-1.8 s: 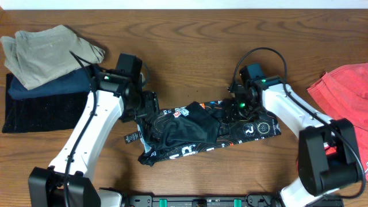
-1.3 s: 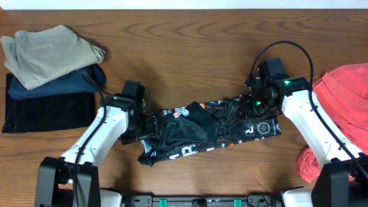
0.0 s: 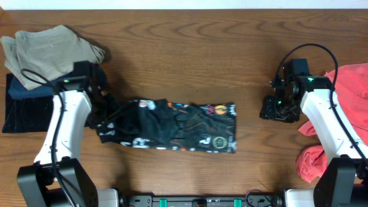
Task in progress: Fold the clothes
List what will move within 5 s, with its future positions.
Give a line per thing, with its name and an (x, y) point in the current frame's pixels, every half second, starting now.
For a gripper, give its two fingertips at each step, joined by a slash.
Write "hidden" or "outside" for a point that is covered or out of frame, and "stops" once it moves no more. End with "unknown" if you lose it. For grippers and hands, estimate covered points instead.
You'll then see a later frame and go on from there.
black printed jersey: (171, 126) (182, 129) (191, 129) (194, 129) stops
robot's left gripper: (113, 118)/(114, 118) (161, 116)/(162, 116) (208, 126)/(208, 126) (215, 123)/(218, 123) (211, 115)/(223, 118) (159, 103)/(174, 100) (157, 119)/(172, 116) stops
robot's right gripper: (262, 115)/(274, 118) (263, 116)/(275, 118) (263, 117)/(275, 119) (263, 117)/(275, 119) (255, 113)/(267, 115) (211, 112)/(227, 104) (214, 118)/(215, 117) (228, 104)/(238, 102) (218, 131)/(229, 130) (221, 134)/(233, 133) (219, 141)/(219, 141)

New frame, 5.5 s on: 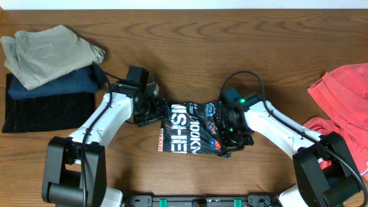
black printed jersey: (194, 128) (195, 128) (195, 128) (200, 129) (163, 105) (91, 49) (47, 58) (44, 58) (37, 60) stops
robot's left gripper: (157, 120)/(173, 117) (156, 117)/(175, 113) (159, 117)/(176, 116) (182, 121)/(183, 122) (139, 88)/(140, 88) (48, 30)/(49, 30) outside/(3, 60) (6, 68)/(27, 45) (89, 54)/(117, 44) (116, 108)/(147, 105) (107, 122)/(139, 120)
robot's right gripper: (225, 153)/(225, 153) (223, 137)/(234, 136) (230, 127)/(241, 128) (231, 129)/(241, 129) (235, 130)/(245, 130) (236, 132)/(246, 133) (236, 132)/(246, 133) (223, 125)/(249, 127) (227, 104)/(251, 109) (251, 118)/(276, 126) (262, 115)/(290, 120)

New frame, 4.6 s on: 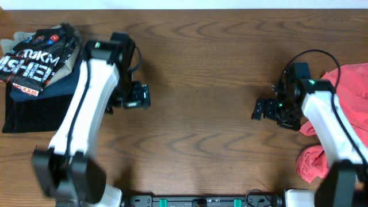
robot's left gripper: (115, 113)/(146, 110) (103, 129)/(135, 128) (96, 143)/(129, 144) (96, 143)/(129, 144) (97, 143)/(129, 144) (97, 143)/(130, 144) (97, 143)/(130, 144) (97, 143)/(130, 144) (95, 149)/(128, 148) (97, 132)/(126, 129) (100, 119)/(130, 118)
robot's right gripper: (253, 117)/(279, 124) (267, 115)/(296, 119) (272, 121)/(303, 126) (271, 128)/(302, 133) (275, 121)/(307, 122) (266, 116)/(297, 113) (263, 118)/(294, 113) stops

